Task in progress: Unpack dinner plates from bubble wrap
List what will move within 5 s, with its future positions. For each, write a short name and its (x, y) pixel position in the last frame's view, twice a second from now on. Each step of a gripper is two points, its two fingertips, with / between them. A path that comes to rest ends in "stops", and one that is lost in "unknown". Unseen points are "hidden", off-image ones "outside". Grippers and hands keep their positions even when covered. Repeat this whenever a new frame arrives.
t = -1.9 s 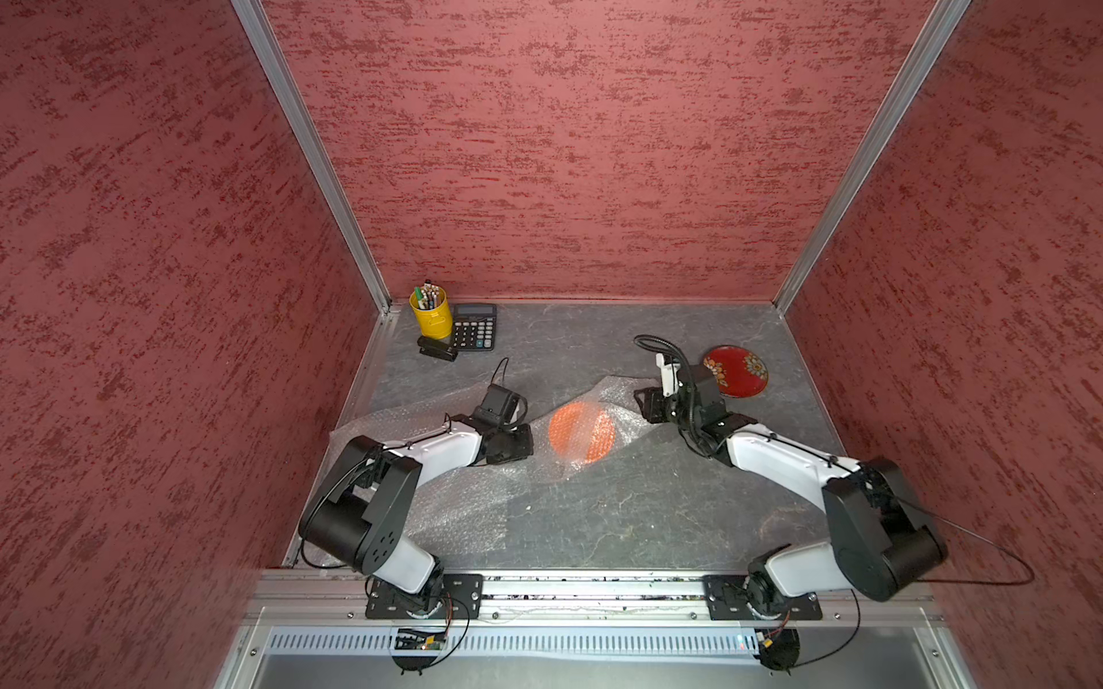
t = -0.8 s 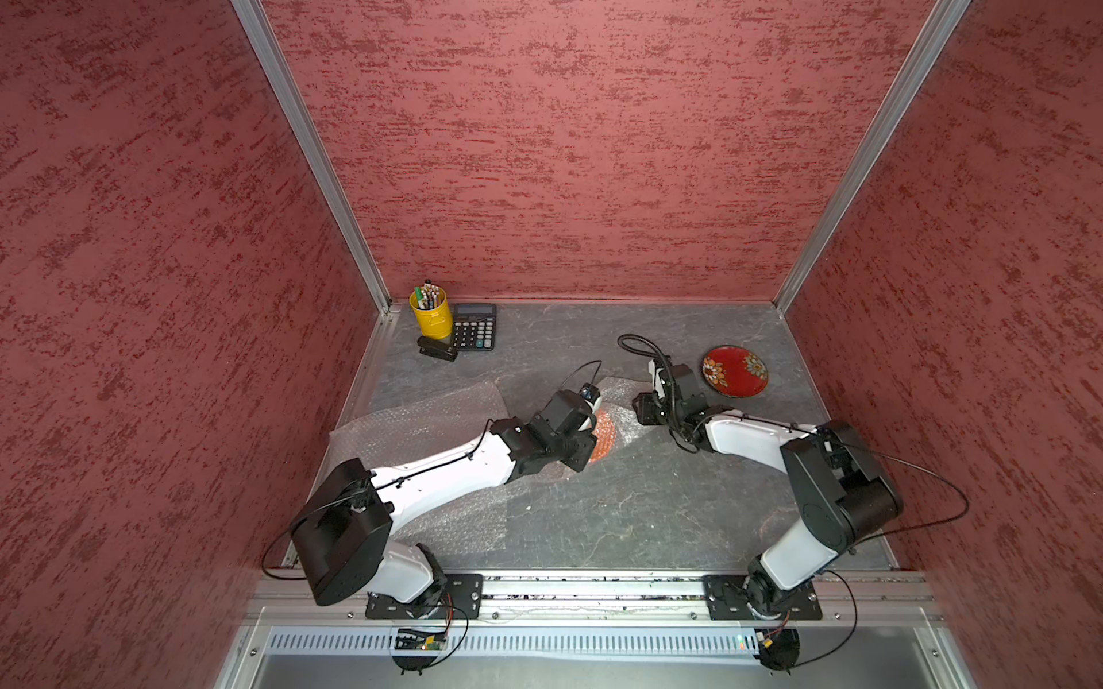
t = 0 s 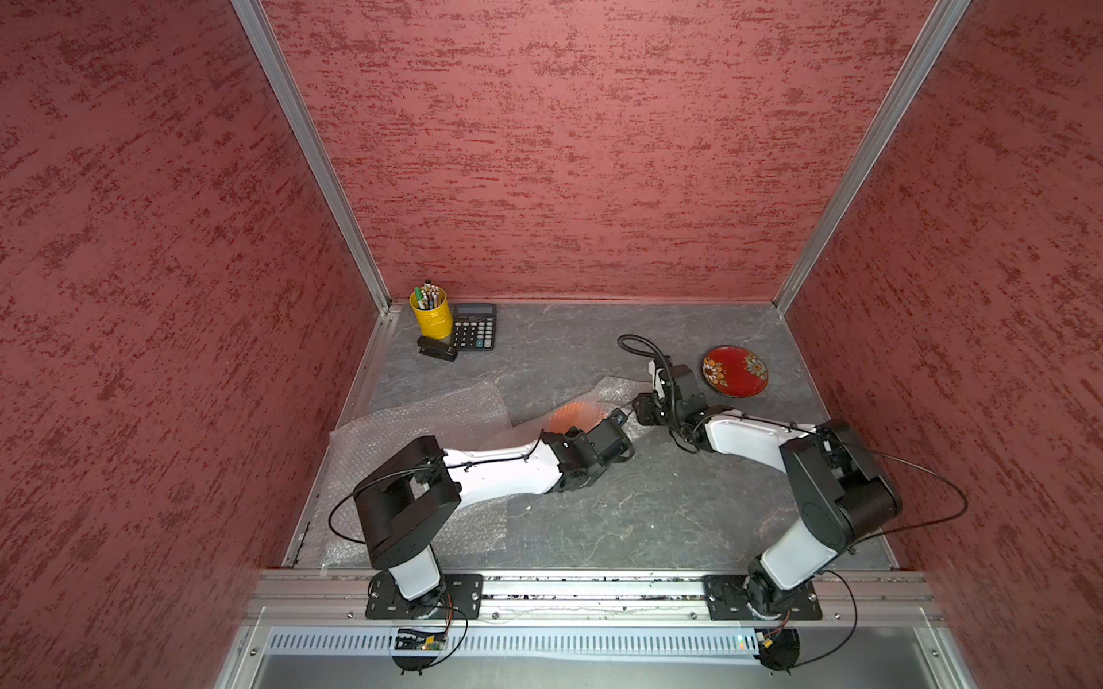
robot's left gripper: (581, 443)/(589, 451) (578, 434)/(578, 434) (561, 406)/(561, 406) (549, 373)/(549, 373) (525, 350)/(542, 360) (536, 358)/(552, 361) (539, 407)/(547, 406) (537, 413)/(544, 411) stops
robot's right gripper: (635, 403)/(650, 403) (636, 397)/(650, 398) (625, 396)/(638, 395) (605, 416)/(617, 414) (603, 421)/(615, 420) (603, 418)/(616, 417) (603, 397)/(616, 395) (589, 388)/(603, 384) (579, 395)/(593, 390) (578, 400)/(589, 395) (581, 398)/(586, 397)

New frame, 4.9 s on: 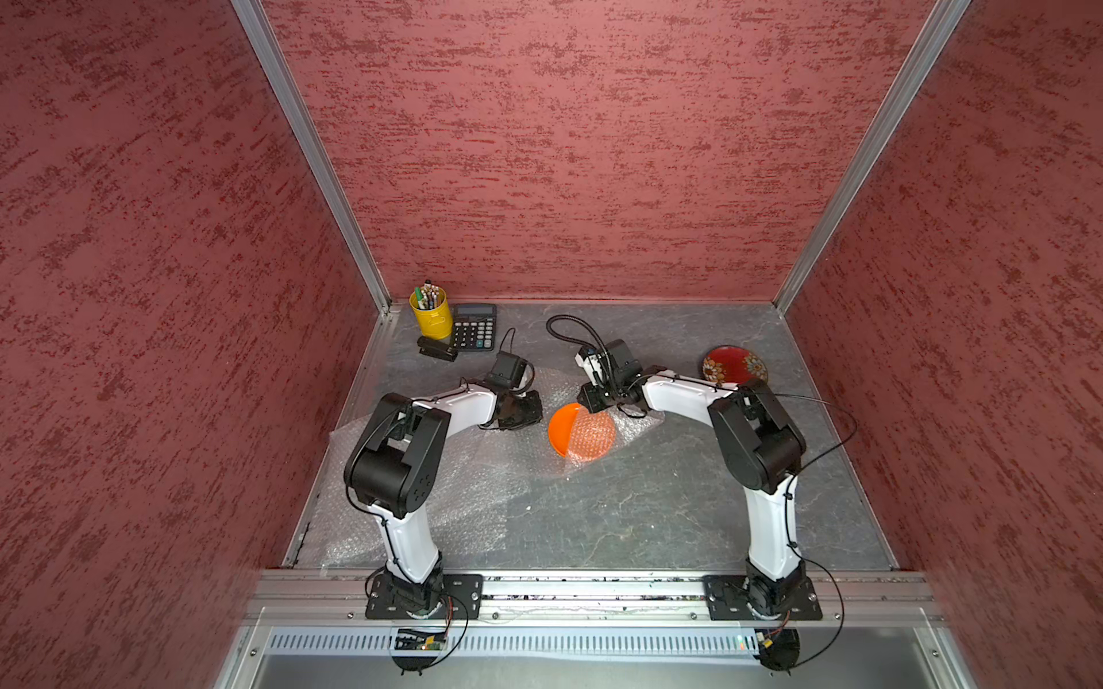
robot's right gripper: (581, 399)/(586, 397) (587, 399)/(587, 399) (586, 401)/(597, 397) (586, 403)/(599, 398) (590, 405)/(597, 403) (593, 406)/(593, 406) (588, 408)/(594, 405) (578, 416)/(590, 410) (581, 418)/(584, 416) (587, 422)/(587, 422) (598, 430)/(598, 430)

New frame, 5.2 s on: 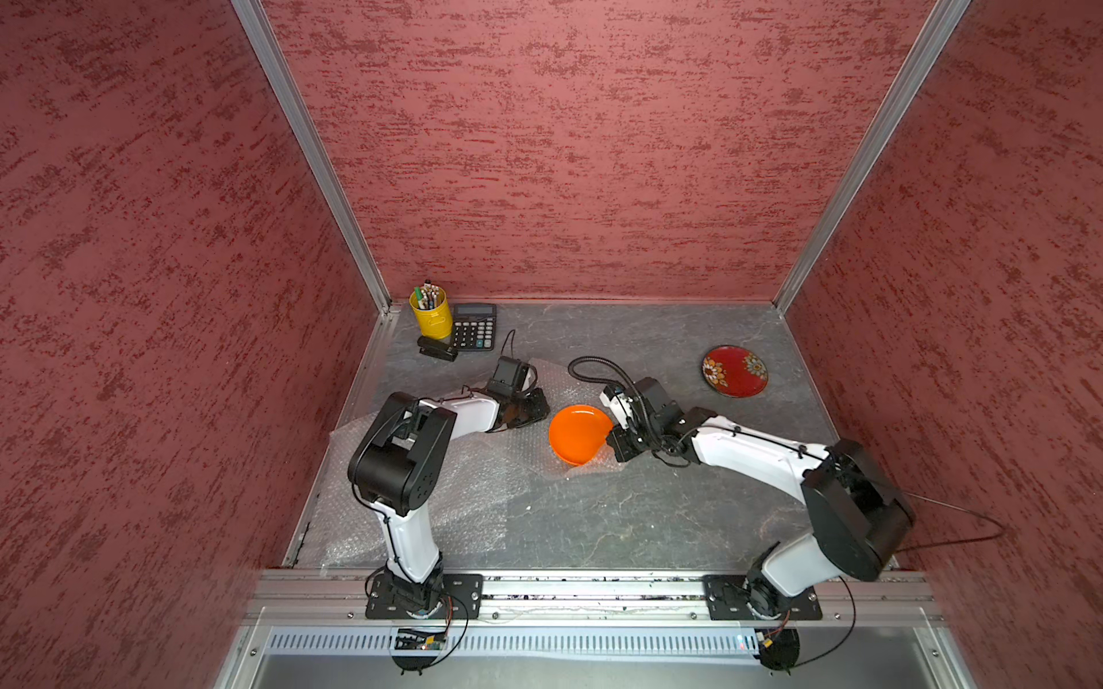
robot's right gripper: (607, 443)/(607, 443) (626, 467)/(626, 467) (639, 478)/(642, 477) (666, 461)/(681, 463) (641, 449)/(656, 449) (633, 464)/(646, 463) (632, 442)/(647, 441) (617, 422)/(627, 422) (609, 426)/(618, 426) (606, 429)/(612, 429) (606, 429)/(607, 429)

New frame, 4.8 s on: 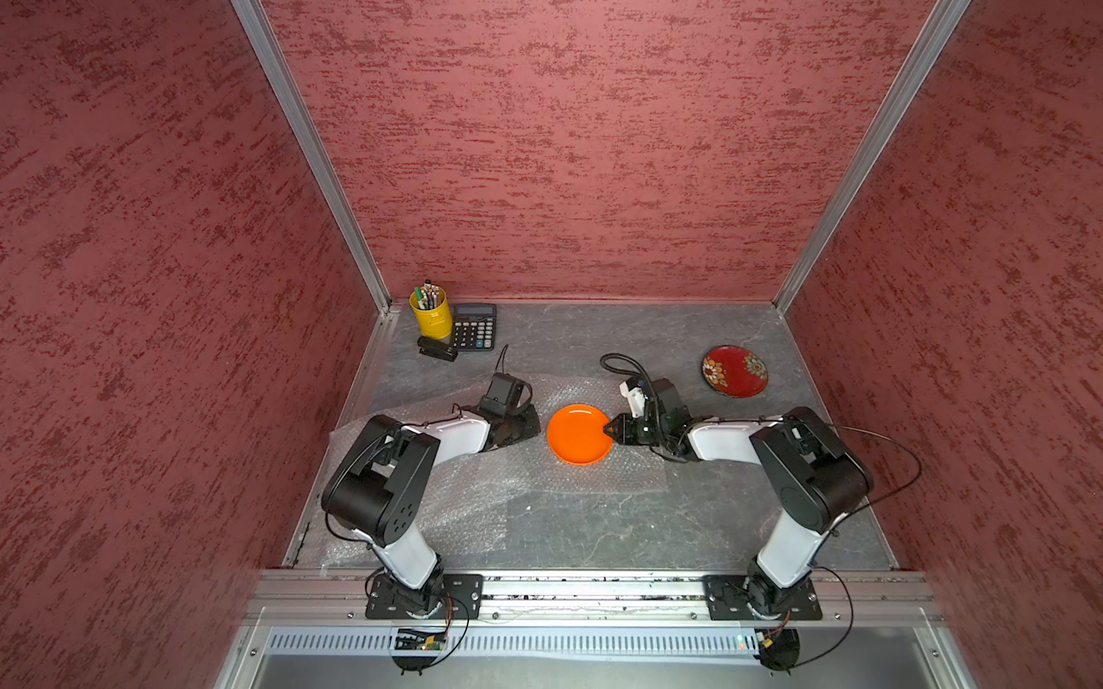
orange plate: (581, 434) (588, 427) (610, 402) (654, 370) (705, 356) (733, 356) (740, 360) (739, 364) stops
robot's left gripper: (531, 428)/(538, 426) (530, 428)/(538, 425) (530, 428)/(538, 425) (530, 428)/(538, 425) (530, 428)/(538, 425) (531, 428)/(538, 425) (531, 428)/(538, 425) (532, 426)/(539, 424) (532, 426)/(539, 423) (533, 426)/(540, 423) (536, 419)/(557, 412)
robot's right gripper: (604, 429)/(609, 430) (614, 430)/(614, 430) (637, 399)/(637, 399) (684, 374)/(684, 374) (732, 369)/(733, 370) (762, 374)/(762, 374) (767, 378)/(768, 378) (765, 382)/(766, 382) (762, 382)/(764, 386) (759, 372)/(766, 385) (762, 375)/(773, 389)

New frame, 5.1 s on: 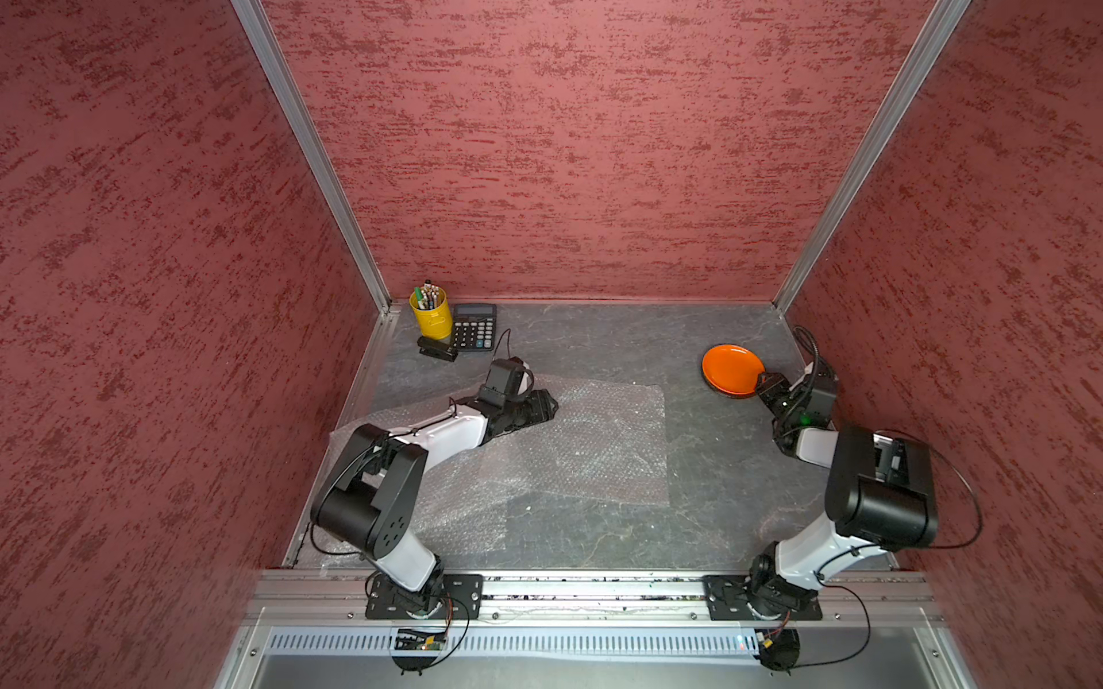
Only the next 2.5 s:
robot's left gripper: (536, 412)/(557, 406) (495, 386)/(533, 385) (432, 379)/(475, 373) (402, 403)/(441, 390) (432, 387)/(470, 384) (429, 386)/(468, 382)
robot's right gripper: (764, 374)/(775, 387) (750, 372)/(768, 382) (741, 377)/(764, 385) (746, 380)/(771, 388) (735, 383)/(763, 388) (726, 381)/(767, 388)

